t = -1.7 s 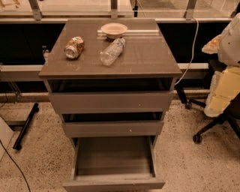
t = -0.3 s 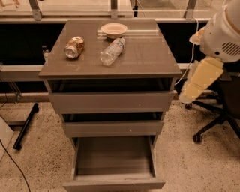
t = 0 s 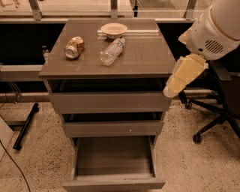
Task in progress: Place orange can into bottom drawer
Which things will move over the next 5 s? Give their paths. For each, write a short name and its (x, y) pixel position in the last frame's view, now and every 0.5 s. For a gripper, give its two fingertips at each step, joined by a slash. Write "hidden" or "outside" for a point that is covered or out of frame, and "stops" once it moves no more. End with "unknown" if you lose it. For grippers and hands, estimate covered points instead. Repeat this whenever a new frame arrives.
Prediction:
robot gripper with yellow fingers: (168, 94)/(170, 88) (157, 89)/(158, 83) (146, 84)/(147, 78) (135, 79)/(137, 74) (125, 74)/(126, 69) (106, 68)/(109, 63) (91, 62)/(94, 58) (82, 59)/(84, 55) (79, 59)/(81, 55) (72, 59)/(75, 55) (65, 59)/(68, 55)

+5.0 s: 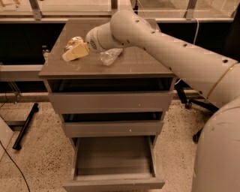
orange can: (75, 47) (75, 47) (75, 47) (75, 47) (75, 47) (74, 47) (73, 47) (72, 46) (71, 44) (70, 42) (70, 41)
robot gripper with yellow fingers: (65, 59)/(68, 55) (61, 57)/(68, 48) (58, 55)/(72, 43) (57, 54)/(76, 41) (57, 53)/(78, 42) (58, 52)/(78, 42) (60, 50)/(78, 42) (61, 49)/(78, 41) (63, 47)/(76, 40) (65, 45)/(75, 40) (67, 45)/(77, 38)

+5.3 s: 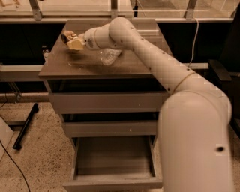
orange can: (71, 39) (78, 44) (92, 61) (106, 78) (120, 99) (123, 109) (121, 114) (120, 123) (121, 132) (123, 140) (125, 149)
robot gripper with yellow fingers: (68, 44)/(78, 37) (78, 51)/(87, 41) (93, 70)/(102, 57) (108, 89)/(117, 73) (120, 110)/(130, 94) (122, 118)/(132, 104) (121, 122)/(130, 109) (119, 130)/(128, 119) (120, 138)/(129, 129) (122, 146)/(131, 138) (124, 155)/(132, 147)

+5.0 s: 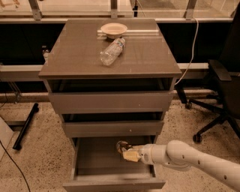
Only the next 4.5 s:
orange can: (125, 149) (123, 150) (122, 151) (120, 154) (120, 156) (120, 159) (120, 161) (121, 163) (121, 167) (121, 169)
robot gripper with yellow fingers: (124, 155)/(132, 147) (122, 155)/(130, 148) (121, 156)/(129, 150) (119, 158)/(127, 152) (118, 160)/(126, 155) (117, 162)/(126, 158) (117, 164)/(126, 160) (117, 165)/(126, 161) (114, 166)/(127, 162) (112, 167)/(127, 162)

